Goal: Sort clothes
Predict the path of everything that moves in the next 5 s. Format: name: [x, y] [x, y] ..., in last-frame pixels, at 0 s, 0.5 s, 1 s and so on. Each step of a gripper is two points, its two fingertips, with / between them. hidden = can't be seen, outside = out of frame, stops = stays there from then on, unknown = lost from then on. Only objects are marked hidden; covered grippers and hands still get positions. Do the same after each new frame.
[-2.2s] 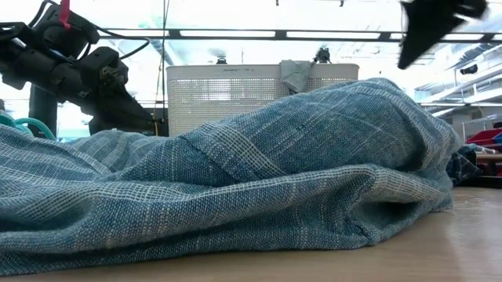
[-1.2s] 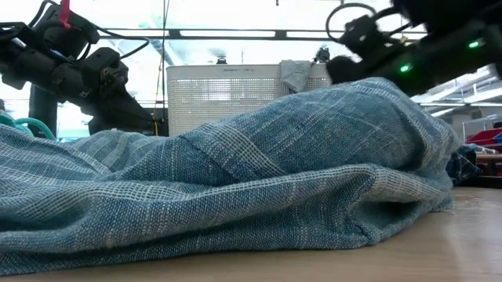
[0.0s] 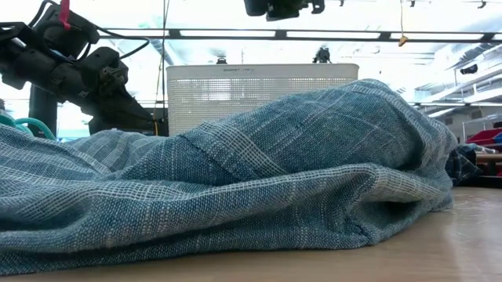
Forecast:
dark blue sock: hidden hidden hidden hidden hidden [391, 58] [333, 38] hidden hidden hidden hidden
robot's left gripper: [149, 126]/[151, 118] [149, 126]/[150, 118] [149, 126]/[151, 118] [149, 126]/[151, 118] [149, 126]/[151, 118] [149, 126]/[151, 118] [151, 128]/[155, 123] [150, 146]/[157, 143] [146, 174]/[154, 173] [157, 184]/[157, 184] [148, 160]/[148, 160]
robot's right gripper: [266, 18]/[268, 18] [273, 38]/[281, 40] [368, 32]/[376, 39] outside outside [449, 77]/[449, 77] outside [283, 36]/[285, 37] [282, 38]/[291, 42] [297, 33]/[306, 38] [345, 49]/[352, 49]

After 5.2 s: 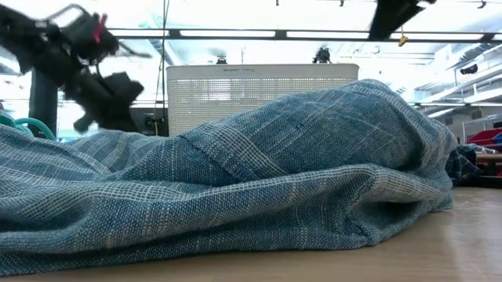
black sock with white label: hidden [157, 53] [218, 19] hidden hidden hidden hidden hidden hidden hidden hidden
light blue woven garment: [227, 180] [227, 180] [227, 180] [223, 180] [189, 181] [156, 180] [150, 162] [182, 83] [216, 39] [233, 41] [253, 90]
robot's left gripper: [141, 137]/[141, 137] [154, 37]/[154, 37] outside [227, 19]/[232, 6] [209, 17]/outside outside [178, 3]/outside [158, 72]/[163, 58] [154, 103]/[158, 85] [152, 109]/[156, 92] [153, 107]/[157, 90]
robot's right gripper: [371, 39]/[380, 39] [409, 72]/[412, 79] [423, 151]/[420, 159] [416, 136]/[408, 150] [418, 151]/[394, 158] [255, 170]/[254, 163] [213, 124]/[214, 125] outside outside outside [248, 63]/[249, 63]

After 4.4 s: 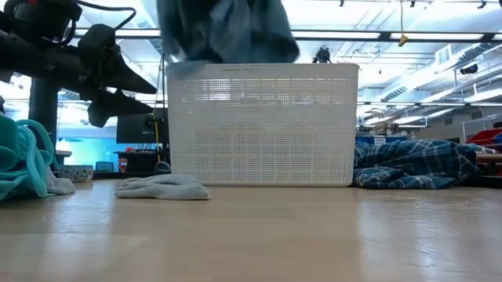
light blue woven garment: [227, 27] [248, 80] hidden hidden hidden hidden hidden hidden hidden hidden hidden
light gray sock: [164, 188] [164, 188] [164, 188] [164, 188] [164, 188] [164, 188] [164, 188] [193, 127] [230, 51] hidden hidden
robot's left gripper: [152, 109]/[156, 91] [153, 107]/[157, 90] [153, 108]/[157, 90] [153, 108]/[157, 90] [153, 108]/[156, 91] [155, 104]/[158, 85] [154, 106]/[156, 88] [153, 107]/[156, 88] [153, 107]/[156, 89] [153, 107]/[156, 89] [156, 96]/[156, 74]
robot's right gripper: outside [249, 44]/[249, 44] [253, 105]/[260, 109] [259, 61]/[271, 72] outside/[293, 7] [258, 33]/[267, 46] [167, 156]/[181, 154] [159, 184]/[160, 183] [215, 4]/[216, 4] [288, 45]/[291, 45] [300, 72]/[311, 72]

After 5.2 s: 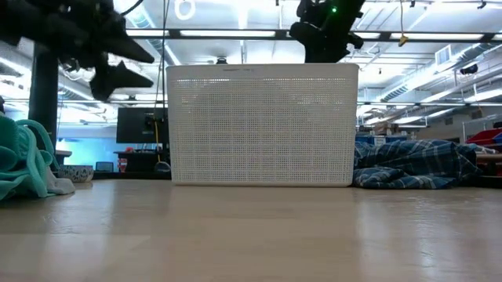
light gray sock: [53, 182] [53, 182] [53, 182] [53, 177] [90, 132] [186, 34] [223, 23] hidden hidden hidden hidden
robot's left gripper: [153, 85]/[154, 62] [89, 93]/[93, 77] [20, 102]/[12, 87] outside [51, 120]/[51, 120] outside outside [221, 55]/[225, 50] [183, 43]/[186, 35] [140, 39]/[139, 25] [138, 48]/[136, 33]
robot's right gripper: [305, 75]/[317, 74] [307, 69]/[318, 68] [315, 61]/[326, 60] [317, 46]/[327, 47] [326, 34]/[340, 38] [315, 86]/[329, 89] [305, 82]/[317, 85] [306, 85]/[317, 88] [278, 41]/[280, 54] [229, 66]/[234, 75] [114, 121]/[127, 126]

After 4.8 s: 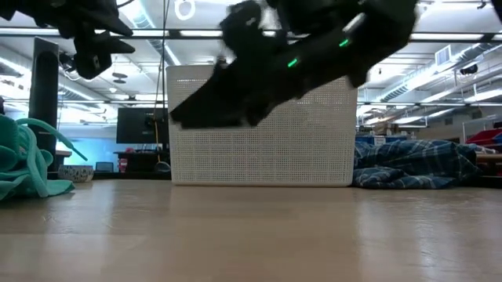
teal drawstring shorts: [17, 160] [15, 163] [13, 166] [53, 163] [107, 149] [178, 132] [238, 121] [238, 133] [238, 137] [233, 136] [228, 117]
robot's left gripper: [134, 51]/[132, 35] [141, 41]/[139, 25] [144, 32]/[142, 16] [132, 44]/[129, 28] [124, 59]/[122, 43] [148, 29]/[144, 10] [149, 34]/[144, 17] stops
robot's right gripper: [173, 116]/[182, 123] [36, 142]/[57, 141] [6, 111]/[19, 112] [146, 143]/[146, 143] [205, 64]/[205, 64] outside outside [286, 32]/[290, 35] outside/[322, 10] [304, 79]/[306, 83] [223, 22]/[224, 23]

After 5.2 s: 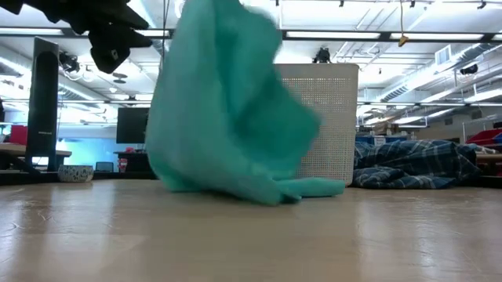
teal drawstring shorts: [227, 106] [225, 97] [224, 88] [236, 74] [244, 73] [246, 76] [246, 75] [246, 75] [248, 75] [251, 76] hidden
white perforated laundry basket: [263, 125] [263, 125] [263, 125] [270, 125] [277, 125] [280, 125] [280, 125] [281, 125] [283, 125] [286, 125] [292, 125]
navy plaid garment: [414, 164] [414, 164] [414, 164] [418, 164] [422, 164] [423, 164] [423, 164] [423, 164] [424, 164] [426, 164] [429, 164]
robot's left gripper: [152, 44]/[148, 28] [164, 71]/[164, 60] [175, 68]/[178, 60] [173, 64]/[175, 55] [172, 67]/[173, 58] stops
robot's right gripper: outside outside [243, 55]/[243, 55] [250, 160]/[250, 160] [266, 109]/[266, 109] [256, 54]/[261, 59] [236, 129]/[242, 132] [251, 156]/[258, 158] [250, 69]/[255, 73] [227, 102]/[232, 108] [252, 171]/[258, 172]

